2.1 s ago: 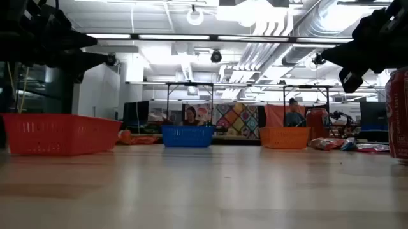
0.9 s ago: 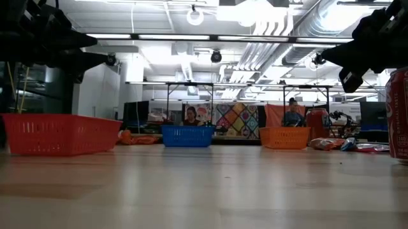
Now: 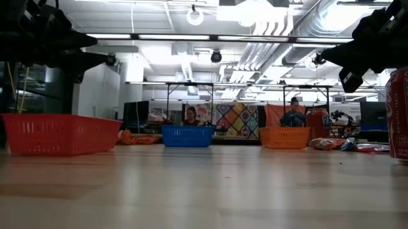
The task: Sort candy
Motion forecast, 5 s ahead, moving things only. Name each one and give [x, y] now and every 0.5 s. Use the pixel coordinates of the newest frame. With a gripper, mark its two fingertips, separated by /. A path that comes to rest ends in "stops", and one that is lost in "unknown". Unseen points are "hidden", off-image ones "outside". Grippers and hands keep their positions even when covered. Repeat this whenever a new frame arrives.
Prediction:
orange candy packet: [126, 137] [126, 137] [126, 137] [126, 137] [126, 137] [126, 137] [126, 137] [126, 137] [127, 137] [133, 116] [80, 75]
robot's left gripper: [107, 59]/[97, 44] [107, 59]/[97, 44] [107, 59]/[97, 44] [108, 44]/[98, 26] [88, 6]/outside [143, 16]/outside [112, 95]/[127, 91] [123, 129]/[137, 126] [119, 138]/[132, 138] [132, 123]/[132, 123] [80, 60]/[80, 60]

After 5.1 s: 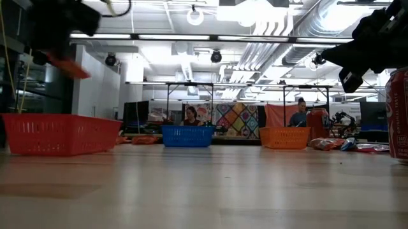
orange candy packet: [67, 66] [68, 108] hidden hidden hidden hidden hidden hidden hidden hidden hidden
orange and white candy packet: [322, 144] [322, 144] [322, 144] [322, 144] [322, 144] [322, 144] [322, 144] [322, 144] [321, 136] [321, 125] [320, 116]
robot's left gripper: [56, 62]/[56, 62] [60, 106]/[61, 106] [58, 112]/[62, 109] [146, 45]/[151, 30] [160, 16]/[163, 2] [141, 22]/[145, 7] [141, 25]/[144, 11] [141, 26]/[144, 11] [141, 25]/[144, 10] [140, 24]/[143, 9] [129, 8]/outside
robot's right gripper: [323, 56]/[323, 57] [323, 56]/[323, 57] [323, 57]/[323, 57] [323, 57]/[323, 57] [320, 21]/[320, 22] outside [323, 74]/[325, 75] [327, 124]/[341, 127] [320, 139]/[331, 138] [326, 152]/[332, 150] [311, 86]/[312, 86]

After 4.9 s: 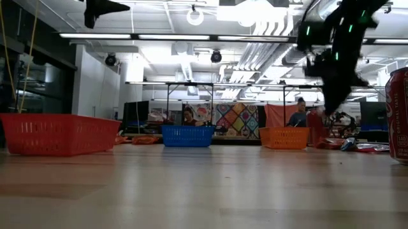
orange and white candy packet: [320, 116] hidden hidden hidden hidden [143, 24] [72, 66] hidden hidden hidden hidden
robot's left gripper: [130, 9]/outside [162, 6]/outside outside outside outside [148, 20]/[148, 20] [80, 70]/[80, 70] [62, 125]/[64, 124] [107, 76]/[116, 62] [145, 48]/[152, 34] [148, 44]/[154, 27]
robot's right gripper: [326, 109]/[326, 109] [253, 10]/[253, 10] outside outside outside/[202, 5] [252, 11]/[255, 24] [270, 31]/[271, 40] [276, 41]/[277, 49] [285, 30]/[286, 39] [314, 76]/[326, 76] [320, 100]/[332, 99]

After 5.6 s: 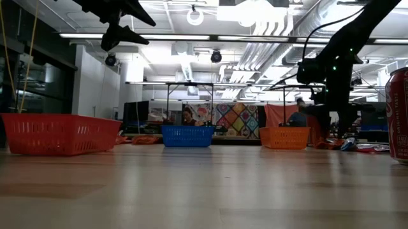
flat orange candy packet: [331, 143] [327, 137] [317, 107] [291, 54] [256, 30] [226, 12] [221, 15] [213, 20] [173, 39] [115, 57] [86, 92]
robot's left gripper: [148, 43]/[154, 27] [151, 40]/[157, 23] [150, 38]/[155, 22] [152, 35]/[157, 19] [184, 6]/outside [211, 13]/[215, 1] [216, 7]/outside [215, 10]/[215, 10] [176, 33]/[176, 33] [105, 53]/[105, 53] [93, 87]/[93, 87]
robot's right gripper: [326, 140]/[340, 139] [333, 149]/[342, 149] [324, 105]/[325, 105] [301, 47]/[301, 47] [256, 24]/[256, 24] [228, 18]/[228, 18] [223, 20]/[223, 20] [224, 23]/[226, 26] [241, 49]/[243, 52] [251, 54]/[254, 56] [253, 57]/[256, 59]

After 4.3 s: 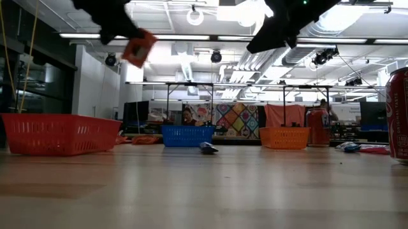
flat orange candy packet: [139, 48] [89, 75] [82, 110] hidden hidden hidden hidden hidden hidden hidden hidden
robot's left gripper: [140, 40]/[140, 40] [100, 64]/[100, 64] [89, 116]/[89, 116] [84, 129]/[84, 129] [88, 98]/[96, 89] [148, 51]/[155, 36] [155, 43]/[160, 28] [155, 42]/[160, 28] [155, 42]/[160, 28] [156, 40]/[160, 25] [157, 38]/[161, 23]
robot's right gripper: [248, 50]/[251, 52] [253, 56]/[255, 58] [254, 57]/[256, 60] [253, 57]/[256, 60] [252, 39]/[255, 42] [297, 63]/[301, 66] outside/[333, 9] outside outside outside outside

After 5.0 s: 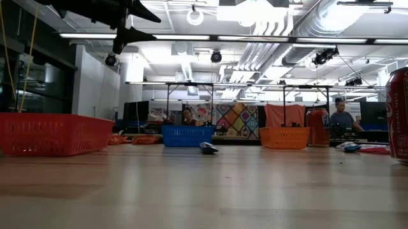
orange candy packet: hidden hidden hidden hidden hidden hidden hidden hidden hidden [150, 22] [81, 58]
robot's left gripper: [157, 38]/[161, 23] [158, 34]/[162, 18] [158, 34]/[162, 18] [158, 34]/[162, 18] [158, 33]/[162, 17] outside outside outside outside [142, 21]/[142, 21] [70, 52]/[70, 52]
robot's right gripper: outside outside outside outside outside outside outside outside outside outside outside/[332, 5]

